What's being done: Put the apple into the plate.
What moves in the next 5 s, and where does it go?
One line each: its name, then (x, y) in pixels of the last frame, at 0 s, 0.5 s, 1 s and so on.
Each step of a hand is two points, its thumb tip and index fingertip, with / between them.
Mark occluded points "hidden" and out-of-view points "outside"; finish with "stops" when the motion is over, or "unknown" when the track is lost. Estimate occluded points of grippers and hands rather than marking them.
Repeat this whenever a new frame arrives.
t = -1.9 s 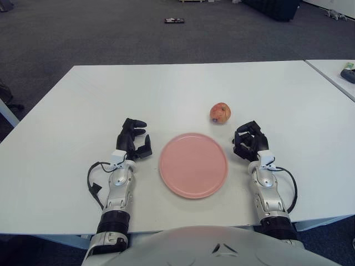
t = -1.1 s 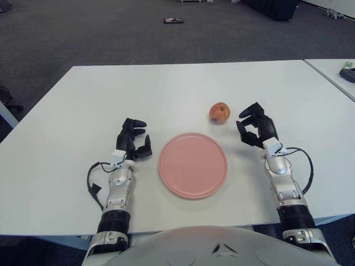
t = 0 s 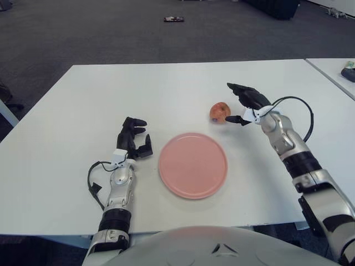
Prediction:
right robot hand: (226, 119)/(227, 84) (227, 117)/(227, 83) (222, 121)/(221, 88) (217, 125)/(215, 92) (217, 125)/(214, 92) (217, 125)/(212, 92) (217, 125)/(212, 94) (218, 125)/(214, 98) (219, 124)/(216, 101) stops

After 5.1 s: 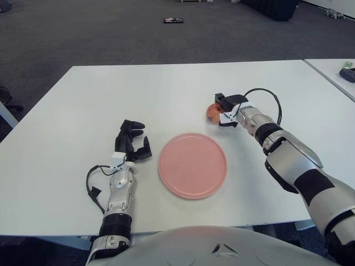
red apple: (216, 114) (214, 116) (211, 117) (209, 118) (197, 120) (184, 121) (174, 121) (172, 120) (170, 119) stops
right robot hand: (219, 124)/(216, 102) (220, 126)/(215, 104) (218, 127)/(212, 106) (215, 127)/(210, 107) (208, 125)/(204, 111) (202, 119)/(201, 114) (201, 117)/(199, 113) (195, 117)/(192, 110) (190, 117)/(185, 107) (184, 123)/(174, 104) (183, 122)/(172, 98)

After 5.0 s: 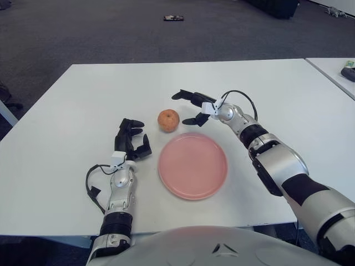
left robot hand: (145, 134)/(144, 125) (145, 134)/(143, 125) (144, 134)/(143, 124) (145, 128)/(145, 118) (145, 123)/(147, 113) (143, 112)/(147, 102) (148, 109)/(153, 92) (157, 117)/(165, 86) (160, 122)/(170, 89) (161, 127)/(176, 94) (164, 131)/(180, 100)
right robot hand: (183, 122)/(172, 98) (194, 117)/(190, 100) (208, 121)/(209, 112) (218, 126)/(219, 120) (228, 131)/(229, 127) (228, 132)/(230, 129) (229, 133)/(230, 131) stops

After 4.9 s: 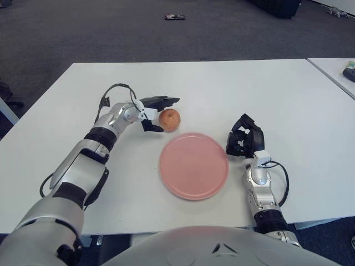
red apple: (169, 120) (170, 120) (171, 119) (171, 119) (172, 119) (172, 119) (171, 117) (164, 115) (160, 115) stops
left robot hand: (164, 130)/(179, 99) (165, 133)/(183, 102) (168, 132)/(186, 102) (171, 131)/(188, 101) (171, 131)/(189, 107) (171, 132)/(186, 112) (169, 129)/(184, 114) (164, 126)/(177, 114) (160, 127)/(173, 113) stops
right robot hand: (230, 133)/(232, 131) (231, 134)/(233, 131) (232, 133)/(234, 131) (233, 134)/(235, 132) (234, 134)/(236, 132) (236, 134)/(237, 132) stops

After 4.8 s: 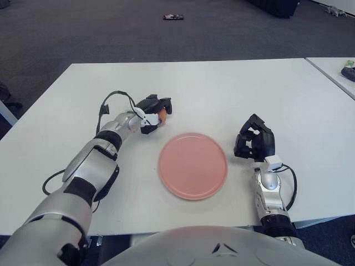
red apple: (156, 116) (159, 111) (163, 106) (169, 124) (175, 143) (181, 162) (183, 163) (186, 164) (190, 164) (195, 165) (200, 166)
left robot hand: (157, 127)/(170, 114) (160, 122)/(173, 108) (163, 117)/(176, 103) (165, 135)/(183, 125) (168, 152)/(189, 147) (171, 170)/(195, 168) (174, 171)/(197, 170) (177, 174)/(200, 172) (184, 175)/(206, 170) (190, 174)/(212, 159) (196, 169)/(220, 144)

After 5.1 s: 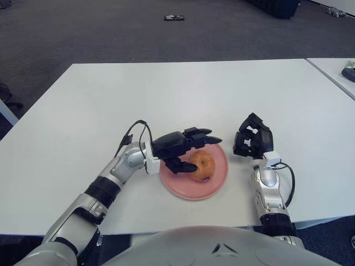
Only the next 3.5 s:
left robot hand: (197, 168)/(221, 141) (186, 147)/(207, 116) (167, 118)/(179, 86) (152, 115)/(158, 97) (138, 112)/(138, 107) (143, 114)/(141, 110) (153, 118)/(153, 115) (154, 123)/(155, 120)

